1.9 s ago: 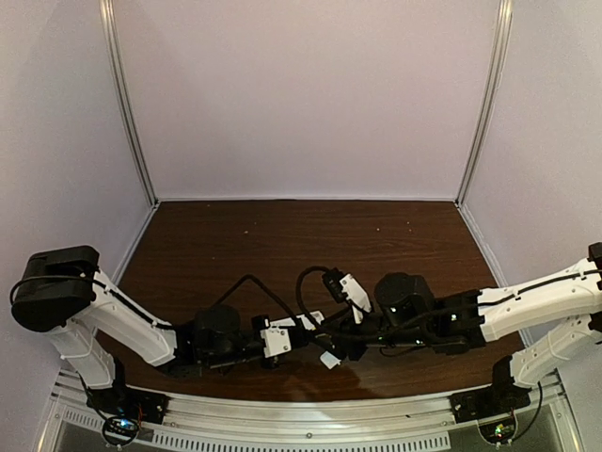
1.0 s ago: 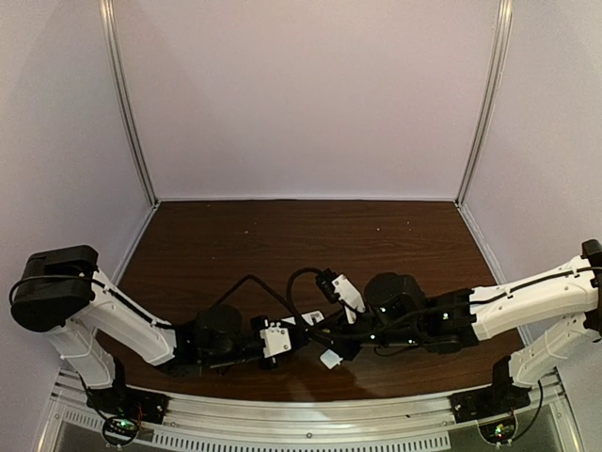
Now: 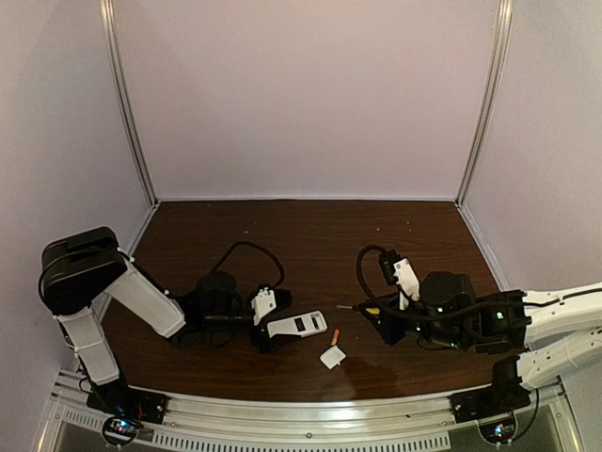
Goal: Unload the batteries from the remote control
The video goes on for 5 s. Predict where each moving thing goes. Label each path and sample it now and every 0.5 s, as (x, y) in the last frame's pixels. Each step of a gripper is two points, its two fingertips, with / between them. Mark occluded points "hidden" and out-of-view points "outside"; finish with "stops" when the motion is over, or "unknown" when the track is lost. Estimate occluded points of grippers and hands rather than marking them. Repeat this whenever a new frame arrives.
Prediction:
white remote control: (297, 326) (297, 326) (297, 326) (294, 323) (290, 320) (282, 312) (275, 295) (270, 293) (276, 306) (282, 320) (286, 325)
yellow-handled screwdriver: (368, 310) (368, 313) (367, 315) (364, 314) (363, 312) (363, 308) (368, 298) (376, 297) (357, 313) (338, 331) (337, 322)
black and silver battery: (315, 323) (315, 323) (315, 323) (312, 320) (307, 317) (298, 308) (290, 290) (285, 287) (292, 301) (299, 316) (303, 321)
left gripper: (301, 337)/(291, 302) (299, 339)/(292, 306) (297, 340)/(292, 310) (293, 337)/(288, 309) (289, 334)/(284, 307) (281, 325)/(276, 300) (276, 310)/(265, 286) (271, 307)/(260, 284) (273, 320)/(265, 297) (276, 334)/(270, 311) (279, 338)/(273, 314)
right gripper: (357, 312)/(359, 304) (356, 315)/(358, 307) (355, 317)/(357, 310) (353, 316)/(355, 308) (351, 314)/(353, 306) (351, 309)/(353, 302) (359, 299)/(362, 291) (366, 298)/(369, 290) (348, 316)/(350, 308) (329, 335)/(330, 327) (327, 326)/(328, 319)

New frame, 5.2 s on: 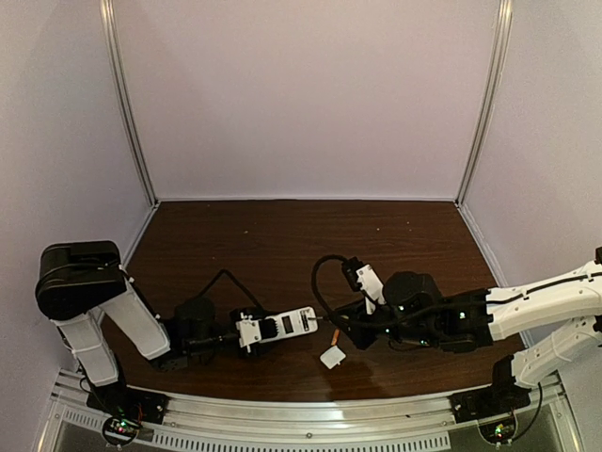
black and silver battery: (305, 321) (310, 322) (310, 324) (309, 324) (309, 325) (309, 328) (309, 331) stops
right gripper: (328, 321)/(329, 314) (333, 315)/(335, 307) (331, 316)/(332, 309) (329, 317)/(330, 309) (328, 318)/(329, 311) (330, 322)/(331, 314) (332, 324)/(332, 316) (333, 326)/(333, 318) (333, 328)/(333, 320) stops

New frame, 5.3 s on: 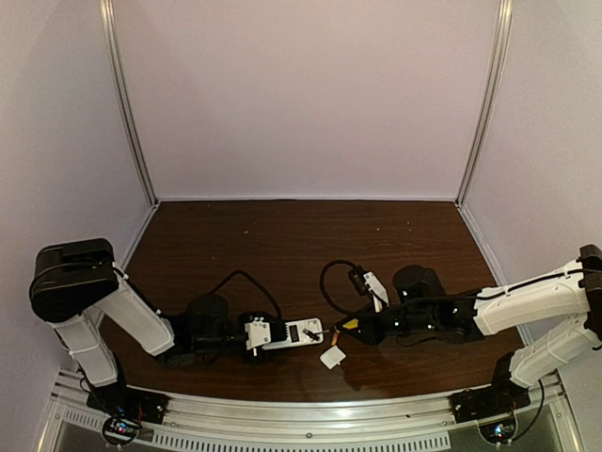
white remote control: (292, 334) (290, 334) (287, 333) (285, 332) (289, 325) (289, 322) stops
yellow-handled screwdriver: (345, 327) (341, 326) (337, 326) (332, 325) (336, 313) (368, 289) (399, 292) (383, 301) (371, 304) stops
black and silver battery: (310, 334) (310, 342) (309, 351) (309, 360) stops
left gripper: (286, 347)/(282, 323) (287, 346)/(283, 323) (288, 344)/(285, 322) (290, 343)/(286, 322) (294, 335)/(288, 314) (294, 332)/(287, 311) stops
right gripper: (337, 331)/(335, 324) (333, 331)/(331, 324) (329, 331)/(327, 324) (325, 331)/(323, 324) (329, 318)/(328, 311) (359, 291)/(360, 284) (385, 289)/(389, 282) (370, 296)/(376, 290) (359, 299)/(365, 294) (360, 298)/(367, 293) (363, 307)/(371, 302)

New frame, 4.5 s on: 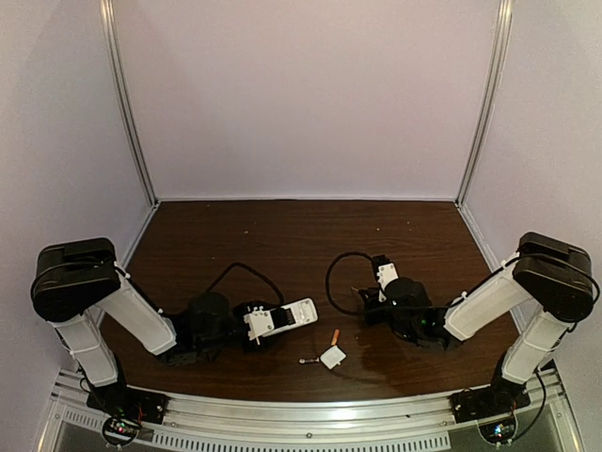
white remote control: (289, 317) (289, 317) (289, 317) (289, 316) (289, 303) (290, 285) (287, 278) (293, 282) hidden (296, 292) (297, 293)
left gripper: (293, 328)/(287, 308) (293, 328)/(287, 308) (294, 328)/(287, 308) (294, 326)/(287, 307) (296, 312)/(285, 293) (297, 290)/(282, 274) (298, 281)/(277, 276) (305, 284)/(282, 282) (309, 292)/(286, 290) (313, 295)/(282, 292) (315, 296)/(278, 292)
right gripper: (360, 298)/(367, 292) (363, 307)/(371, 301) (363, 310)/(374, 303) (354, 294)/(373, 289) (350, 278)/(373, 275) (351, 266)/(375, 264) (359, 275)/(387, 266) (368, 276)/(396, 266) stops

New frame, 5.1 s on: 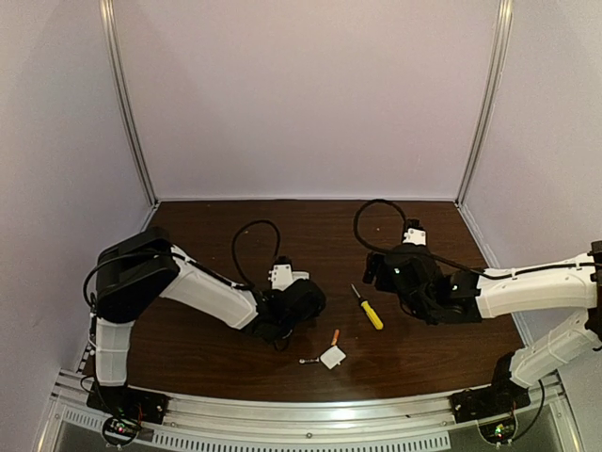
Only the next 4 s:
left gripper: (315, 296)/(277, 292) (281, 271)/(236, 267) (223, 250)/(168, 247) (195, 250)/(148, 247) (167, 250)/(128, 247) stops
right gripper: (365, 280)/(394, 268) (367, 272)/(397, 264) (374, 257)/(406, 256) (374, 259)/(407, 256) (373, 260)/(407, 255) (372, 261)/(406, 255) (370, 262)/(404, 255) (364, 266)/(401, 259) (355, 277)/(392, 267)

